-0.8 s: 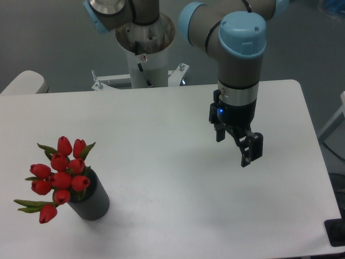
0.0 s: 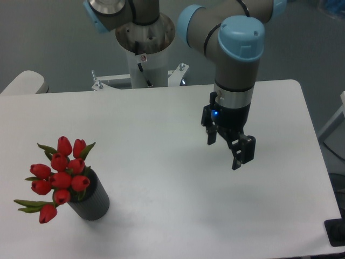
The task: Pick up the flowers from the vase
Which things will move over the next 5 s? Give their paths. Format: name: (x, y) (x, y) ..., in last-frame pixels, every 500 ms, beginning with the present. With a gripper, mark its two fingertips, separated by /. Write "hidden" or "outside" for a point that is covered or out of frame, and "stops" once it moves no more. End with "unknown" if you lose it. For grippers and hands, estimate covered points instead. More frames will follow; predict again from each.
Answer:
gripper: (235, 167)/(213, 144) (206, 171)/(180, 151) (161, 175)/(134, 154) (122, 173)/(99, 148) (101, 177)/(80, 149) (98, 184)/(78, 155) (95, 188)/(76, 159) (84, 192)/(66, 162) (77, 191)/(63, 167) (72, 187)/(65, 175) (71, 185)/(64, 173)

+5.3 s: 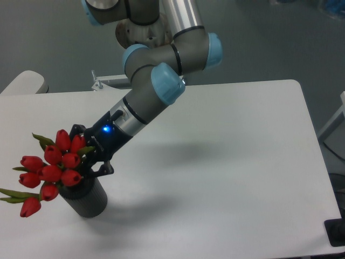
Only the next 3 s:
red tulip bouquet: (53, 172) (43, 166) (39, 157) (79, 150) (148, 172) (199, 183) (218, 183)
gripper: (70, 182)/(63, 170) (59, 178)/(49, 165) (53, 170)/(42, 157) (82, 160)/(68, 146) (146, 184)/(132, 172) (202, 197)/(187, 186) (217, 196)/(203, 187)

